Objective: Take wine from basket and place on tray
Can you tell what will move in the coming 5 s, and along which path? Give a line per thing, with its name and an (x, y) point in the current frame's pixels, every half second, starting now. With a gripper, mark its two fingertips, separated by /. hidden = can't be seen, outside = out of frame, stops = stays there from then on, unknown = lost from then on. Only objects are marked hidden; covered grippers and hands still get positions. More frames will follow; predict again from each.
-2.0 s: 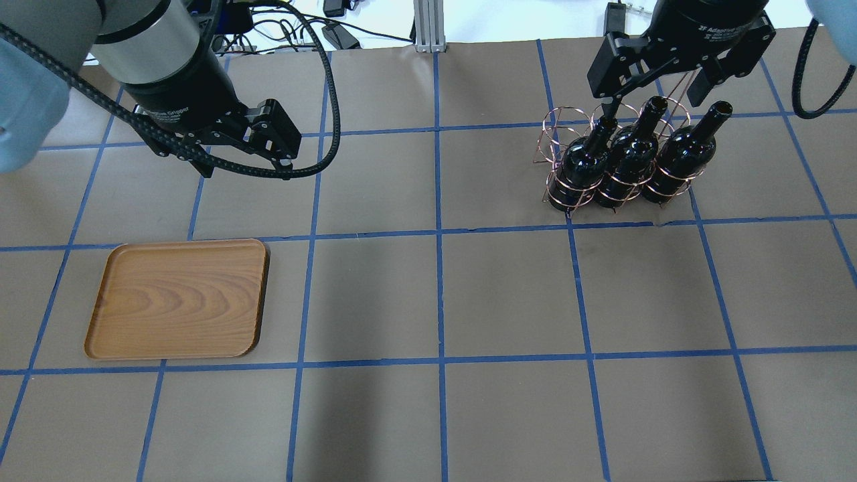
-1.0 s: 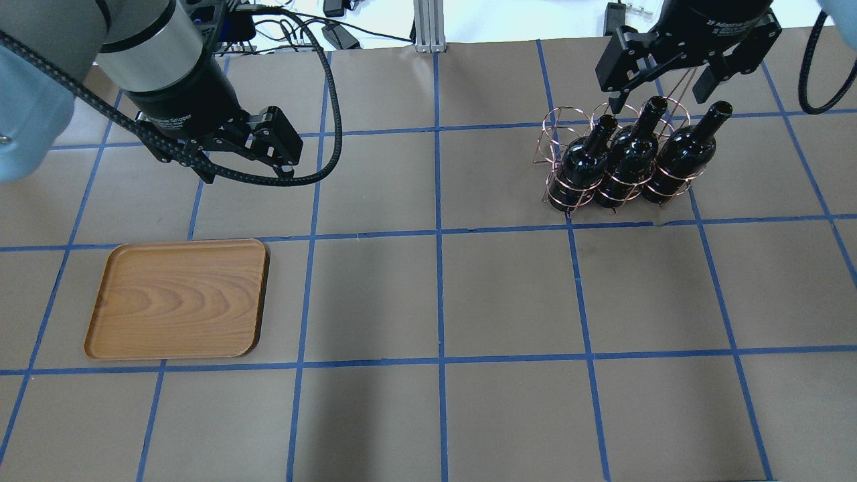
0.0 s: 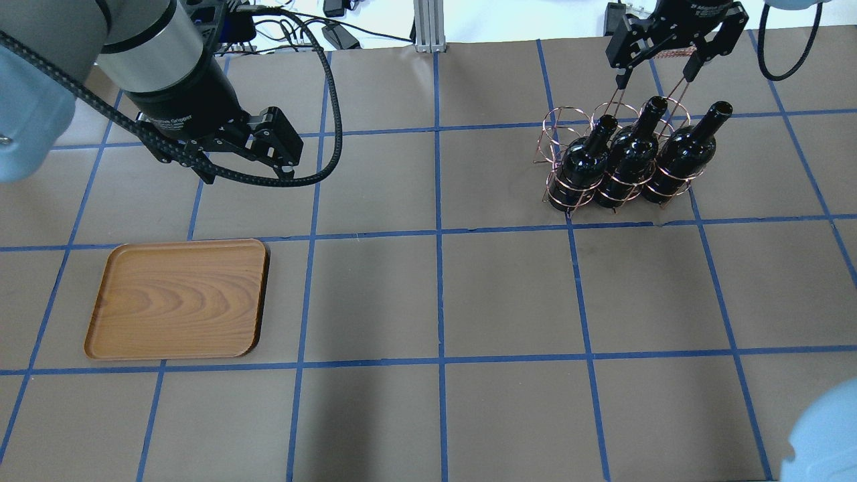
dark wine bottle: (631, 157) (631, 157) (631, 157) (633, 153) (651, 125) (681, 132) (637, 169) (581, 211) (525, 253) (462, 247) (412, 244)
robot's right gripper: (625, 79)/(689, 72) (627, 110)/(684, 102) (634, 116)/(671, 111) (645, 113)/(666, 110) (672, 72)/(696, 69) (709, 60)/(738, 55) (715, 131)/(747, 127) (641, 200)/(671, 198) (523, 214)/(551, 214) (443, 207)/(467, 209) (395, 208)/(419, 211)

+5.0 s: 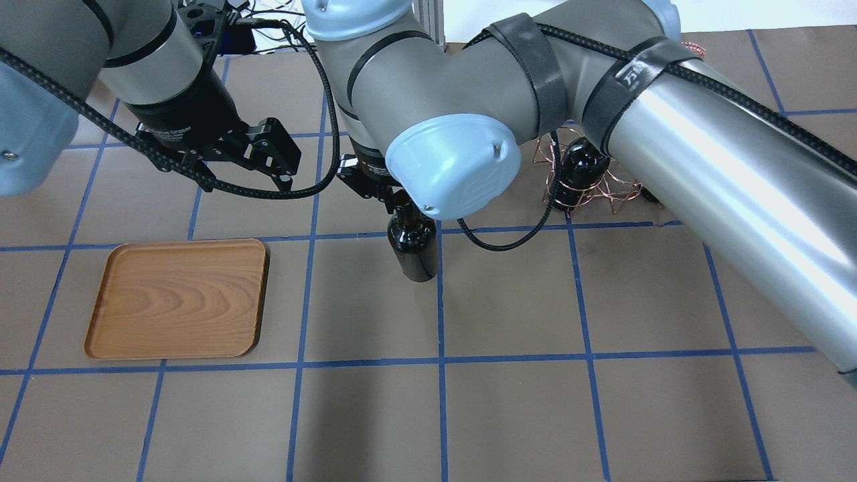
dark wine bottle: (412, 244) (410, 265) (405, 295) (400, 307) stops
robot's left gripper: (215, 186)/(286, 188) (180, 177)/(252, 180) (150, 178)/(223, 179) (148, 181)/(222, 181) (148, 181)/(222, 181) (149, 182)/(222, 181) (185, 185)/(257, 186) (292, 208)/(363, 214) (367, 253)/(431, 263) (368, 266)/(427, 280) (366, 282)/(408, 292)
robot's right gripper: (395, 208)/(419, 211) (393, 232)/(416, 234) (381, 265)/(404, 266) (371, 279)/(395, 280) (368, 281)/(395, 281) (364, 249)/(430, 249) (462, 194)/(540, 191) (589, 141)/(673, 137) (606, 118)/(691, 115) (609, 118)/(695, 114) (617, 122)/(704, 116)

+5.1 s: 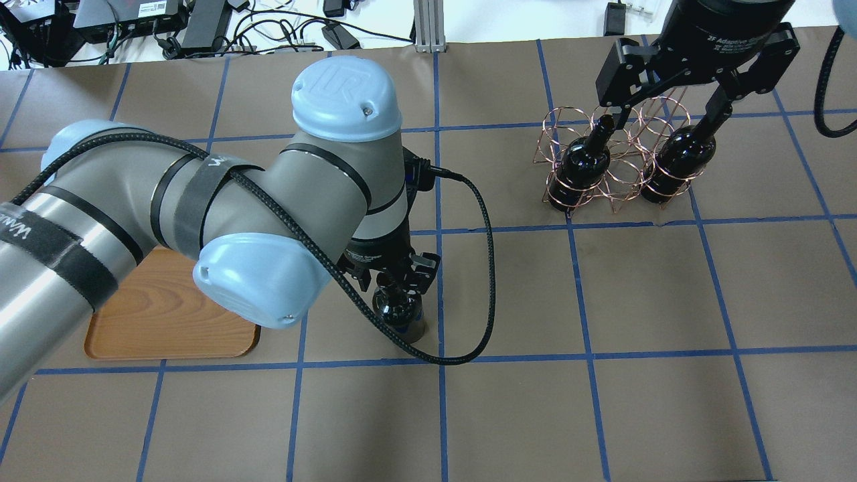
dark wine bottle: (398, 307) (408, 307) (397, 291) (304, 248) (223, 236) (175, 254) (137, 268) (133, 272) stops
robot's left gripper: (368, 284)/(405, 293) (386, 284)/(408, 289) (382, 273)/(404, 278) (281, 207)/(303, 212) (131, 186)/(153, 190) (74, 219)/(92, 222) (75, 232)/(93, 236) (72, 238)/(90, 241) (77, 240)/(95, 244) (66, 235)/(100, 240) (41, 230)/(99, 238)
robot's right gripper: (620, 122)/(708, 115) (629, 123)/(721, 115) (635, 130)/(729, 121) (626, 156)/(716, 146) (623, 157)/(715, 147) (623, 155)/(717, 146) (624, 151)/(718, 142) (624, 155)/(719, 146) (620, 158)/(713, 150) (615, 162)/(707, 154) (615, 162)/(707, 155)

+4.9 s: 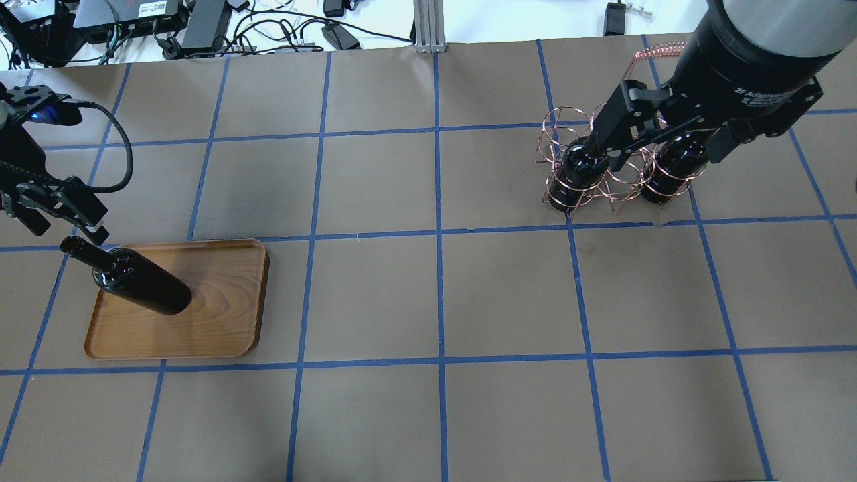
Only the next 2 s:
robot's left gripper: (45, 230)/(102, 239) (58, 215)/(125, 219) (141, 182)/(216, 184) (179, 191)/(257, 194) (156, 205)/(239, 210)

